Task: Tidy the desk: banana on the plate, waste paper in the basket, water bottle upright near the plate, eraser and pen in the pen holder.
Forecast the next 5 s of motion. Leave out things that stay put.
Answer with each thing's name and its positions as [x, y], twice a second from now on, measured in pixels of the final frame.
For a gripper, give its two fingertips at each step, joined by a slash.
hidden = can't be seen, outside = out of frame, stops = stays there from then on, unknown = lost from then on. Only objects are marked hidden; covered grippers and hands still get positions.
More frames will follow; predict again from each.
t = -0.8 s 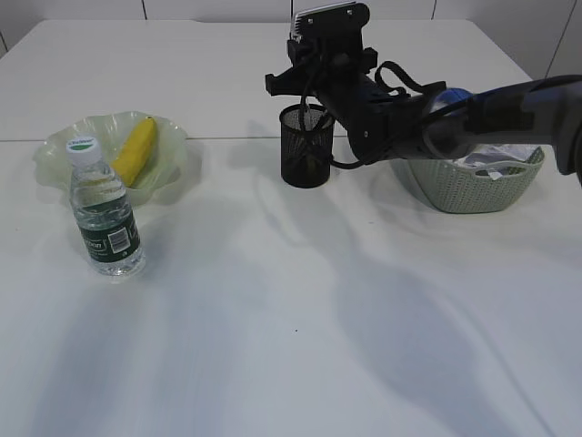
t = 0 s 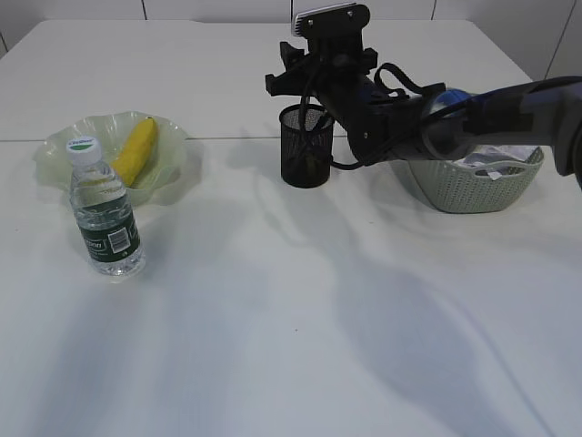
robot's right gripper: [284, 50]/[309, 44] [282, 59]/[307, 52] [295, 29]/[322, 19] outside outside outside outside outside stops

